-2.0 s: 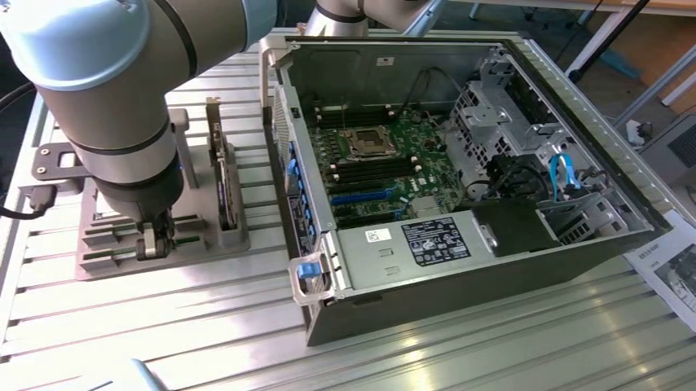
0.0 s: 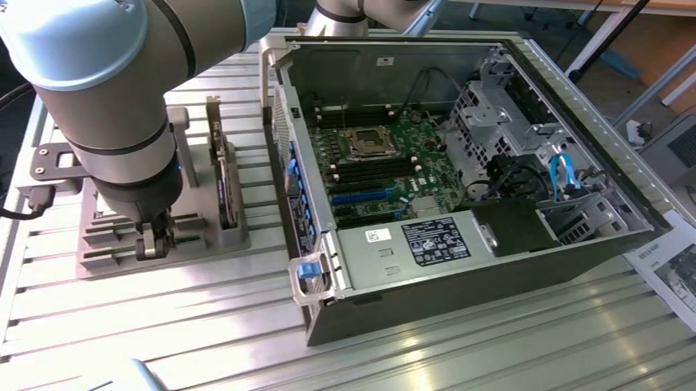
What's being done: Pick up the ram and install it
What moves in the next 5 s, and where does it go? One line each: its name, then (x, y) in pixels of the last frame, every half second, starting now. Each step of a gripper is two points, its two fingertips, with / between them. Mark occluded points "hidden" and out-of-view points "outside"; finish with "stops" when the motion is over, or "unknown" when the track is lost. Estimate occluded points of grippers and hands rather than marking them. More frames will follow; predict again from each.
green RAM stick: (142, 249) (142, 249) (142, 249) (142, 249) (142, 249) (142, 248) (141, 246) (139, 242) (136, 237) (134, 232) (130, 227)
gripper: (148, 254)/(148, 255) (148, 254)/(148, 255) (148, 254)/(148, 255) (148, 254)/(148, 255) (148, 254)/(148, 255) (147, 252)/(147, 253) (146, 250)/(146, 251) (144, 246)/(144, 247) (142, 241)/(141, 242) (139, 236)/(139, 237) (136, 229)/(135, 230)

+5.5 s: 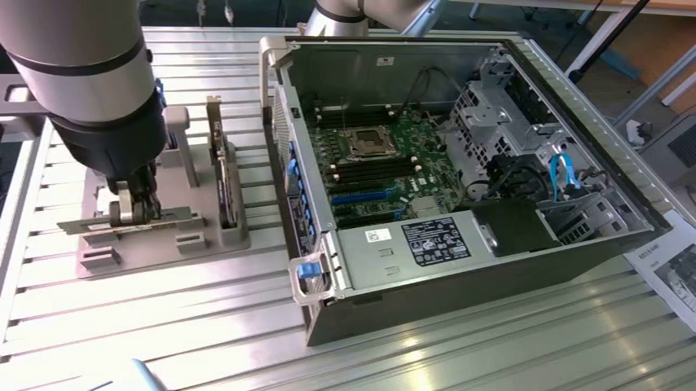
green RAM stick: (125, 222) (121, 215) (116, 208) (112, 202) (109, 196) (104, 189) (99, 182) (93, 174) (89, 167) (90, 163) (90, 160)
gripper: (132, 221)/(131, 222) (126, 209)/(125, 210) (123, 204)/(122, 205) (120, 198)/(120, 199) (117, 191)/(116, 193) (113, 184)/(112, 185) (109, 177)/(109, 178) (104, 166)/(103, 167) (99, 156)/(98, 157) (93, 144)/(92, 145) (93, 144)/(92, 145)

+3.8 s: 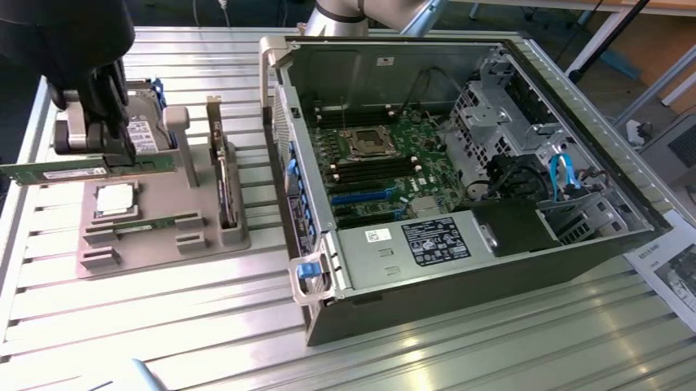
green RAM stick: (89, 168) (90, 165) (90, 161) (91, 157) (91, 154) (112, 152) (137, 151) (162, 150) (188, 149) (223, 147) (232, 147)
gripper: (101, 160)/(100, 161) (95, 148)/(94, 149) (93, 144)/(92, 145) (93, 144)/(92, 145) (100, 145)/(99, 146) (115, 146)/(114, 147) (131, 147)/(130, 149) (148, 149)/(148, 150) (173, 151)/(173, 152) (209, 153)/(209, 154) (213, 153)/(212, 154)

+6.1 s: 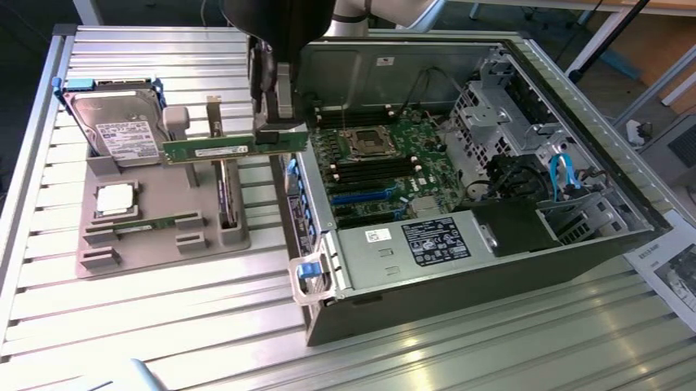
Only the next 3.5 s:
green RAM stick: (236, 147) (238, 147) (241, 148) (244, 148) (270, 146) (296, 144) (322, 142) (342, 139)
gripper: (216, 154)/(216, 155) (218, 154)/(217, 155) (219, 154)/(218, 155) (226, 154)/(225, 155) (245, 155)/(245, 156) (267, 156)/(267, 157) (287, 157)/(287, 158) (313, 159)/(313, 160)

